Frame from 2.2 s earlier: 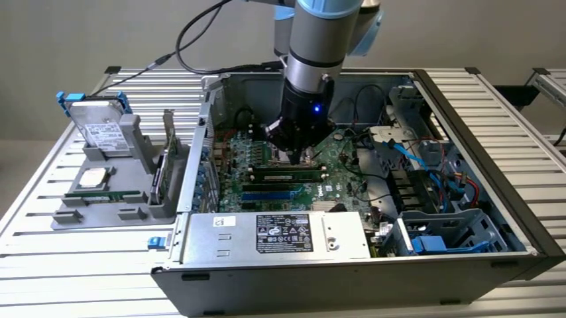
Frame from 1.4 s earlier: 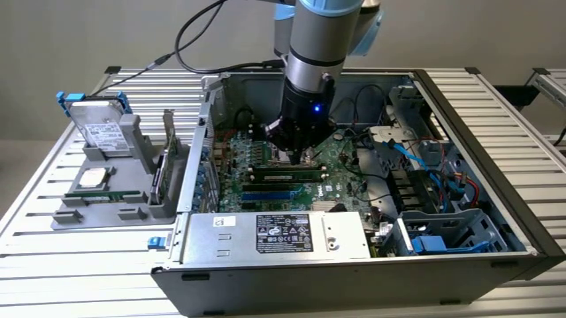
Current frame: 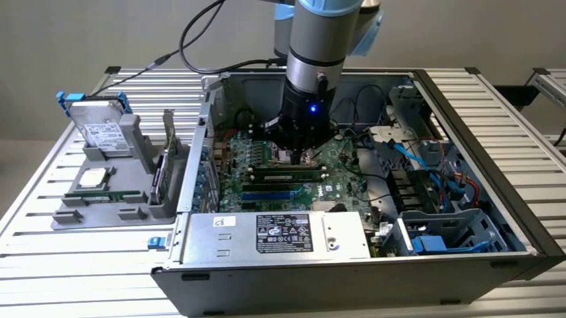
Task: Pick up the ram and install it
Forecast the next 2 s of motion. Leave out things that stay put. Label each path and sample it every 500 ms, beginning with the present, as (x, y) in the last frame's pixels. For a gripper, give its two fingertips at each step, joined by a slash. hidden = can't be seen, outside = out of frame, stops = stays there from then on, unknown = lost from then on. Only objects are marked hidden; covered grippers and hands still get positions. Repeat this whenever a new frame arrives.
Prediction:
gripper: (294, 160)/(294, 160) (294, 163)/(294, 163) (295, 167)/(294, 167) (292, 168)/(292, 168) (285, 169)/(285, 169)

